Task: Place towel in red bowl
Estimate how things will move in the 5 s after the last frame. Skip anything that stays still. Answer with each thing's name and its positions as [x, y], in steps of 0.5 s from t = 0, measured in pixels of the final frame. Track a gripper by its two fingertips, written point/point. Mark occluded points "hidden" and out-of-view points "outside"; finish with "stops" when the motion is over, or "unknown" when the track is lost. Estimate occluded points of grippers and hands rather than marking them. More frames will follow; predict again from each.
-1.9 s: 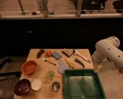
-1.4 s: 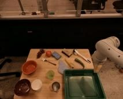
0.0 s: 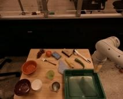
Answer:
robot's right gripper: [96, 72]/[92, 58] [96, 72]/[92, 58] [96, 72]/[92, 58] [95, 72]/[90, 58] [87, 70]/[77, 58] [83, 69]/[73, 59] [83, 69]/[72, 59] [80, 67]/[68, 60] [77, 66]/[65, 60] [70, 67]/[58, 63] [68, 67]/[56, 64]

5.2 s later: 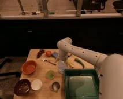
light blue towel: [63, 67] [63, 67] [63, 67] [63, 67] [63, 67] [62, 66] [60, 65] [58, 64] [56, 63] [53, 61] [48, 59]
robot's right gripper: [67, 66]/[55, 63] [66, 66]/[55, 64] [69, 67]/[57, 65] [69, 69]/[58, 66] [67, 70]/[58, 68] [64, 69]/[61, 69] [62, 67]/[60, 67] [57, 65]/[55, 65] [55, 64]/[54, 64] [55, 64]/[54, 64] [50, 61]/[48, 61]

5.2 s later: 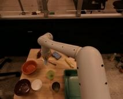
light blue towel: [46, 58] [42, 59] [37, 61] [34, 62] [34, 63] [33, 63] [31, 64] [30, 64] [30, 64] [30, 66] [30, 67]
robot's right gripper: [47, 60]/[45, 60] [42, 61]/[41, 60] [38, 62]/[37, 62] [33, 63]/[32, 63] [33, 64]/[32, 64] [33, 65]/[31, 65] [31, 66]/[30, 66] [30, 66]/[28, 66] [33, 66]/[24, 66] [36, 66]/[22, 66] [36, 66]/[22, 66]

